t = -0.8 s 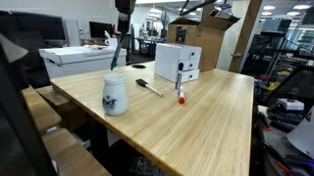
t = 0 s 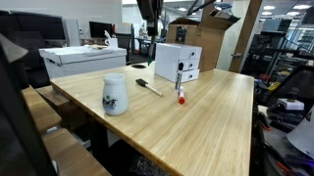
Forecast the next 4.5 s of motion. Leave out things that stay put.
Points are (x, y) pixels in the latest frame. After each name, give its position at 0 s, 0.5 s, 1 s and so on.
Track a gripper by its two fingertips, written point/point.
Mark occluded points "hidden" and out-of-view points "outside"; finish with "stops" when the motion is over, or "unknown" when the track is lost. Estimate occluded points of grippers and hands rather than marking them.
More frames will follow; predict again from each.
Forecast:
green pen: (151, 49) (169, 65) (172, 84) (165, 95) (163, 97) stops
gripper: (154, 34)/(152, 36) (171, 52)/(169, 53) (174, 69)/(170, 69) (166, 63)/(153, 64) (159, 57)/(140, 56) (155, 54)/(146, 55) (160, 35)/(152, 35) (170, 24)/(164, 23) (190, 23)/(185, 22) (200, 26)/(196, 25)

